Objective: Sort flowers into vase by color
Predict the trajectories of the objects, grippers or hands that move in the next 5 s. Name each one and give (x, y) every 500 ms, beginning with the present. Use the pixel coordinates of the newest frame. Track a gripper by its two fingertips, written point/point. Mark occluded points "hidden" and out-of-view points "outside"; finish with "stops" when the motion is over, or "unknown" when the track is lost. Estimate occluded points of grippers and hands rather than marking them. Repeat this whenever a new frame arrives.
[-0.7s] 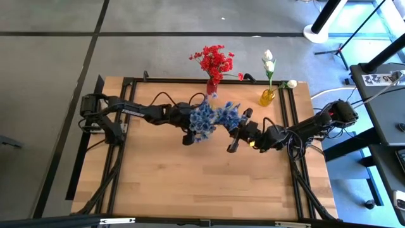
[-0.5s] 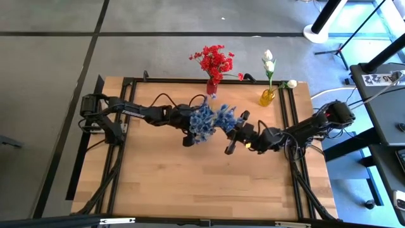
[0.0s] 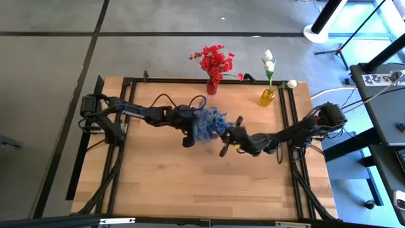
robot's left gripper: (205, 128)/(204, 135) (205, 129)/(204, 136) (196, 127)/(196, 134) (176, 127)/(177, 133) (178, 126)/(177, 133) (173, 135)/(170, 142) (165, 135)/(162, 143) stops
robot's right gripper: (213, 126)/(213, 126) (210, 131)/(210, 130) (210, 133)/(215, 124) (238, 131)/(239, 117) (253, 122)/(254, 109) (260, 121)/(260, 119) (270, 115)/(270, 113) (261, 134)/(260, 133) (254, 141)/(254, 139) stops

